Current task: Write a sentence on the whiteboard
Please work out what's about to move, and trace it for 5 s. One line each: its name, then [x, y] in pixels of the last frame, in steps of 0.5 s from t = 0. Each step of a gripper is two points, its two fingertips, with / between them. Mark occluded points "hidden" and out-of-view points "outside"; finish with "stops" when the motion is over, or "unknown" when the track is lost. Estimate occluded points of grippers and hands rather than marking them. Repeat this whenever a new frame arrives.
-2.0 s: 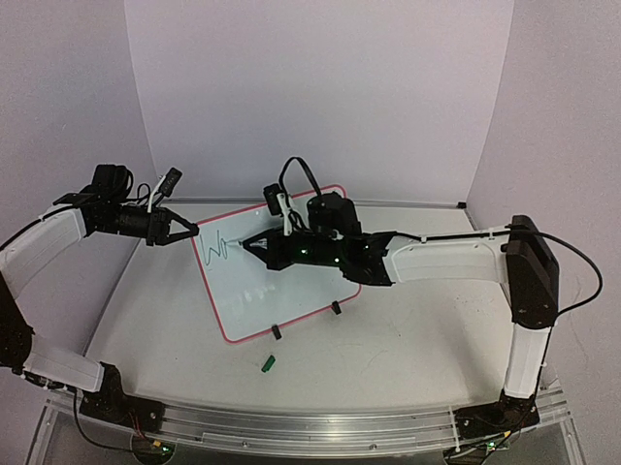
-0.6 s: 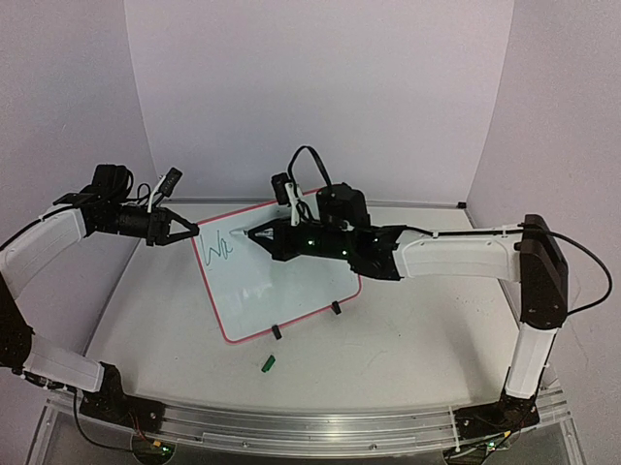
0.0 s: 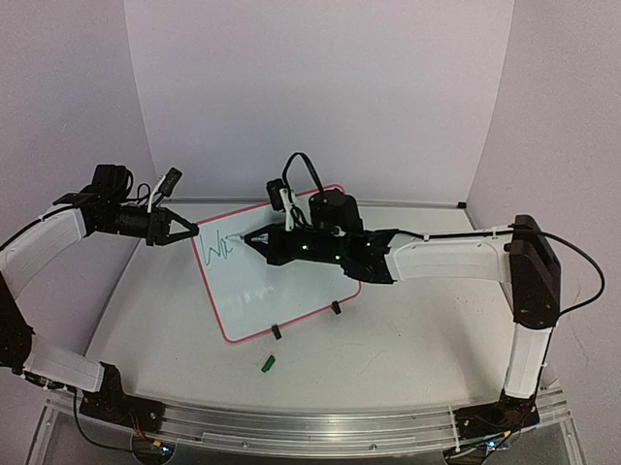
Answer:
white marker pen: [246, 238] [251, 244] [254, 258] [254, 250] [254, 243] [259, 241] [260, 243] [259, 243] [258, 241] [261, 245] [262, 248]
right gripper: [244, 235]/[244, 241] [249, 241]/[249, 247] [251, 255]/[251, 261] [251, 248]/[251, 253] [251, 240]/[251, 246] [256, 238]/[256, 243] [257, 240]/[257, 246] [256, 240]/[256, 245] [255, 239]/[255, 243] [259, 243]/[258, 247] [259, 246]/[259, 251]

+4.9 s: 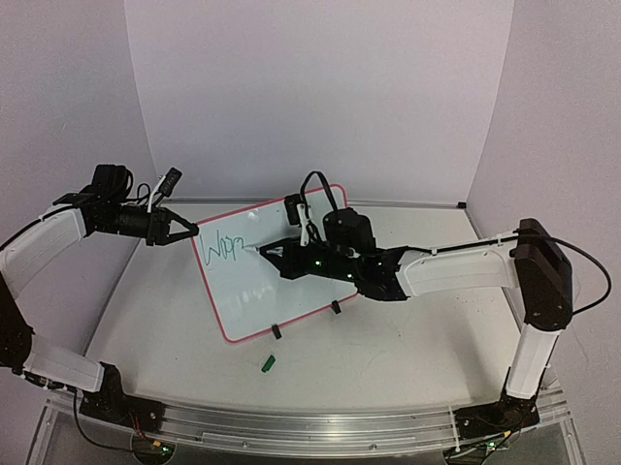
white marker pen: [262, 249] [262, 243] [267, 238] [270, 245] [270, 245] [271, 234] [275, 234] [279, 237] [284, 240] [289, 240] [290, 228]
right gripper: [259, 247]/[259, 252] [260, 240]/[259, 246] [264, 236]/[264, 241] [268, 243]/[267, 248] [268, 243]/[268, 248] [269, 232]/[268, 237] [273, 232]/[272, 237] [277, 235]/[277, 240] [282, 238]/[282, 243] [287, 237]/[286, 242] [288, 226]/[287, 231]

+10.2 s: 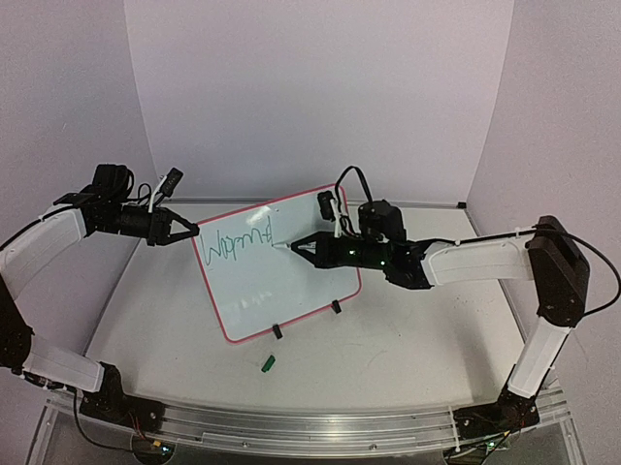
white marker pen: [293, 246] [293, 238] [296, 230] [297, 237] [302, 238] [313, 231] [322, 221] [317, 224] [316, 232] [315, 222] [314, 215]
right gripper: [291, 243]/[290, 249] [292, 235]/[292, 241] [294, 227]/[294, 233] [295, 235]/[295, 240] [301, 236]/[300, 241] [311, 229]/[311, 233] [321, 219]/[320, 224] [315, 222]/[314, 227] [314, 230]/[314, 234] [313, 220]/[313, 224] [312, 213]/[312, 218]

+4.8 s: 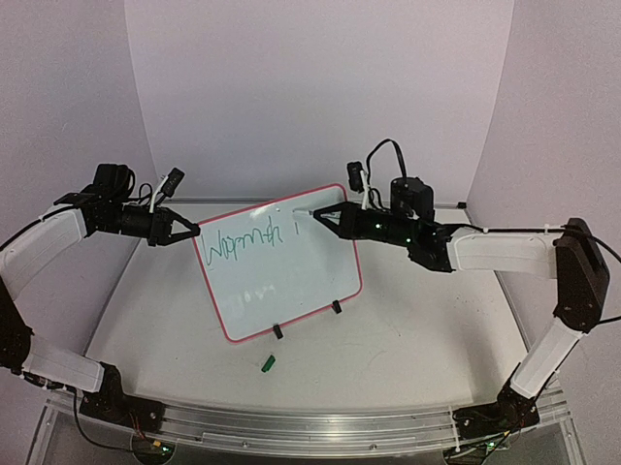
white marker pen: [314, 213] [313, 218] [319, 218] [319, 222] [320, 231] [320, 226] [322, 221] [324, 222] [329, 227] [341, 227] [310, 240]
right gripper: [312, 211]/[312, 216] [311, 216]/[311, 221] [317, 215]/[317, 221] [317, 220]/[316, 225] [318, 229]/[318, 233] [318, 224]/[318, 229] [320, 218]/[319, 223] [322, 220]/[322, 225] [327, 224]/[327, 229] [339, 224]/[338, 230] [308, 238]/[307, 244]

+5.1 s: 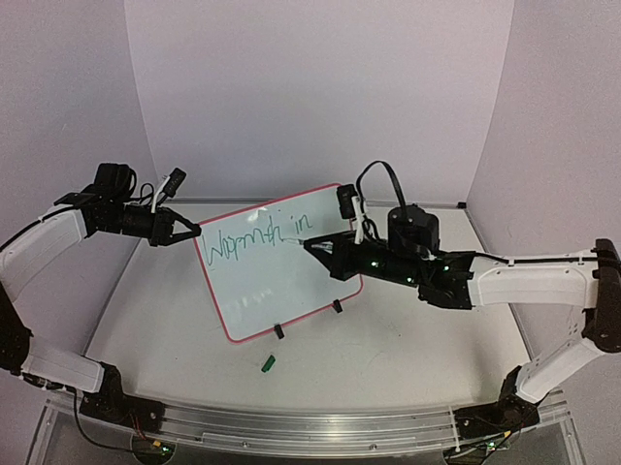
white marker pen: [306, 242] [248, 286] [244, 291] [238, 283] [241, 293] [247, 312] [242, 310] [241, 301] [243, 299] stops
right gripper: [304, 240]/[303, 246] [245, 284]/[246, 290] [241, 289]/[241, 294] [236, 282]/[236, 286] [239, 292]/[239, 296] [245, 310]/[245, 315] [239, 308]/[240, 312] [239, 299]/[239, 304] [240, 297]/[240, 302] stops

